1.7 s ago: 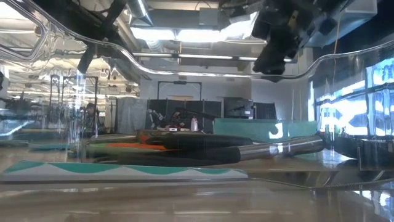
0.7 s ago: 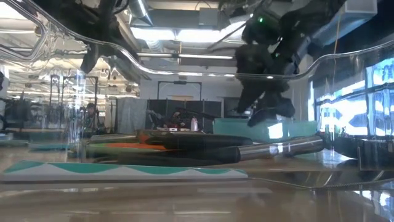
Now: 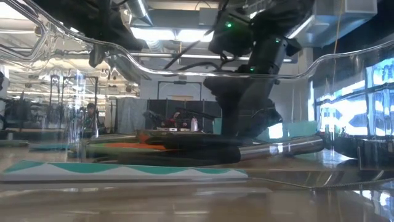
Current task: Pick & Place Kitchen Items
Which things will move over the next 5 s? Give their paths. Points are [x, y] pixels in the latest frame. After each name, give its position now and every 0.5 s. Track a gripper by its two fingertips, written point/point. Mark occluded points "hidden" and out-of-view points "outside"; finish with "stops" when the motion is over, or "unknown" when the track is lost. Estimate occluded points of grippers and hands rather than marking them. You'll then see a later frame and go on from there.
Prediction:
robot's left gripper: [143, 48]/[143, 48] [143, 47]/[143, 47] [144, 46]/[144, 46] [144, 47]/[144, 47] [134, 58]/[134, 58] [139, 58]/[139, 58] [140, 59]/[140, 59] [141, 59]/[141, 59] [142, 59]/[142, 59] [142, 65]/[142, 65] [171, 94]/[172, 91]
robot's right gripper: [223, 153]/[236, 157] [229, 160]/[240, 161] [237, 162]/[239, 163] [240, 163]/[241, 163] [228, 161]/[234, 164] [226, 161]/[234, 165] [220, 164]/[223, 160] [221, 165]/[222, 165] [221, 161]/[221, 160] [227, 158]/[228, 158] [228, 158]/[229, 157]

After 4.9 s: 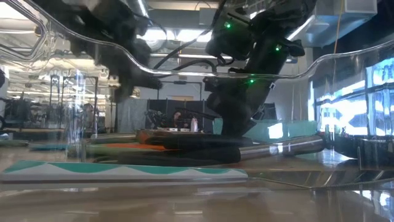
black utensil: [237, 142] [242, 144] [247, 146] [247, 147] [247, 147] [247, 147] [248, 147] [252, 147] stops
robot's left gripper: [165, 88]/[165, 87] [188, 110]/[191, 99] [190, 123]/[193, 117] [185, 128]/[186, 128] [190, 144]/[190, 144] [201, 138]/[201, 139] [201, 139]/[199, 139] [202, 139]/[199, 139] [202, 138]/[200, 139] [202, 137]/[202, 137] [208, 132]/[209, 130]
robot's right gripper: [227, 158]/[228, 158] [231, 154]/[232, 154] [234, 150]/[234, 149] [227, 155]/[227, 155] [223, 154]/[224, 154] [224, 154]/[224, 154] [225, 154]/[226, 154] [225, 153]/[225, 153] [223, 153]/[225, 152] [224, 148]/[227, 149] [230, 154]/[230, 153]

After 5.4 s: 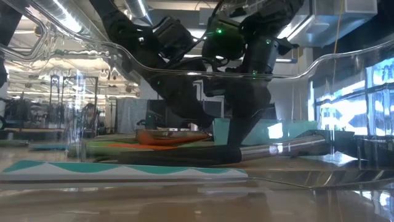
knife with red and white handle: [174, 135] [174, 135] [174, 135] [174, 135] [174, 135] [173, 135] [172, 134] [177, 132] [199, 124] [221, 115] [230, 94]
robot's left gripper: [208, 126]/[210, 123] [206, 127]/[208, 124] [207, 126]/[206, 124] [202, 130]/[200, 133] [205, 130]/[202, 132] [199, 143]/[195, 147] [202, 148]/[200, 152] [198, 149]/[198, 149] [202, 134]/[202, 134] [215, 117]/[215, 117] [225, 95]/[225, 95]
robot's right gripper: [230, 159]/[231, 157] [233, 160]/[233, 159] [232, 159]/[233, 159] [231, 156]/[232, 157] [227, 151]/[228, 153] [225, 145]/[227, 148] [224, 143]/[225, 146] [220, 140]/[221, 143] [207, 103]/[212, 111] [221, 76]/[226, 85] [233, 41]/[238, 51]

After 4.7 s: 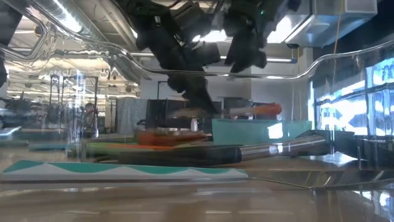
knife with red and white handle: [227, 112] [232, 82] [236, 20] hidden [262, 14] [217, 88] [206, 112] [219, 135] [234, 162] [249, 189] [252, 194]
clear plastic container: [197, 126] [197, 126] [197, 126] [197, 126] [197, 126] [196, 126] [199, 114] [200, 116] [199, 122] [198, 128] [198, 129]
knife with teal and white handle: [196, 175] [196, 175] [196, 175] [196, 175] [196, 175] [197, 176] [190, 154] [188, 153] [188, 160] [188, 167] [188, 168]
robot's left gripper: [217, 111]/[217, 111] [225, 86]/[225, 86] [226, 9]/[226, 9] outside [236, 1]/outside [222, 114]/[222, 114] [220, 127]/[220, 126] [227, 111]/[242, 93] [244, 9]/outside [197, 41]/[201, 39] [205, 35]/[206, 34]
robot's right gripper: [226, 64]/[231, 73] [239, 25]/[244, 37] [249, 2]/[252, 17] outside/[262, 0] outside outside outside outside outside outside outside/[286, 4]

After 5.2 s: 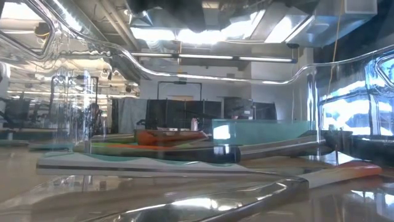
utensil with grey-green handle: [12, 143] [12, 143] [12, 143] [12, 143] [12, 143] [12, 143] [12, 143] [13, 143] [15, 143] [17, 142] [22, 141]
robot's left gripper: [199, 30]/[200, 29] [139, 41]/[139, 41] [50, 85]/[50, 85] [20, 120]/[21, 121] [41, 134]/[30, 140] [46, 142]/[32, 151] [49, 144]/[37, 152] [52, 143]/[42, 151] [54, 143]/[49, 148] [53, 145]/[52, 146] [53, 143]/[53, 143]
robot's right gripper: outside/[286, 5] outside/[285, 6] outside/[266, 6] [236, 12]/[238, 29] [222, 14]/[226, 31] [221, 12]/[224, 29] [217, 4]/[220, 22] outside/[217, 17] outside/[212, 7] outside/[212, 6] outside/[209, 1]

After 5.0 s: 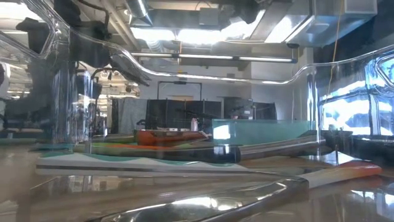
utensil with grey-green handle: [22, 141] [36, 138] [51, 135] [62, 134] [60, 139] stops
robot's left gripper: [53, 143]/[53, 143] [79, 122]/[79, 122] [87, 122]/[87, 121] [83, 134]/[83, 134] [83, 140]/[83, 140] [80, 142]/[80, 142] [76, 149]/[75, 149] [73, 150]/[73, 150] [73, 137]/[73, 137] [108, 81]/[108, 81] [182, 6]/[183, 5]
robot's right gripper: outside/[209, 1] outside/[209, 0] outside/[209, 1] [197, 41]/[200, 56] [190, 19]/[190, 39] [190, 15]/[190, 36] [190, 16]/[191, 37] [190, 16]/[191, 37] [191, 14]/[191, 36] outside/[218, 16] outside

